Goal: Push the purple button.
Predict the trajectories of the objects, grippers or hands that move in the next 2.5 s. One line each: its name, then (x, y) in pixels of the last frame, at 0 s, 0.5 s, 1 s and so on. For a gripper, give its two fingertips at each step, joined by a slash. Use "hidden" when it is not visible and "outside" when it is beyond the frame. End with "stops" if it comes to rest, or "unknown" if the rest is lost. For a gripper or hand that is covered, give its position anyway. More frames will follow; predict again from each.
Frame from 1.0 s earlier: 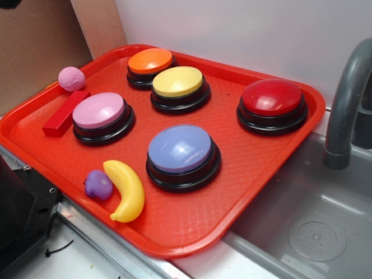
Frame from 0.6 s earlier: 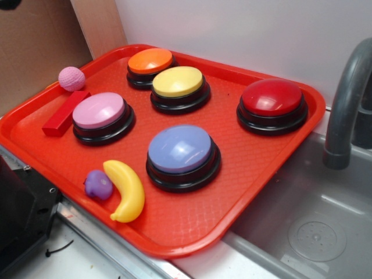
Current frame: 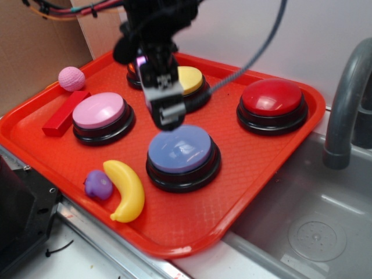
robot's right gripper: (147, 77)/(165, 109) (151, 111)/(165, 145) (167, 135)/(178, 168) (162, 126)/(174, 160) (156, 101)/(168, 132) (149, 92)/(164, 123)

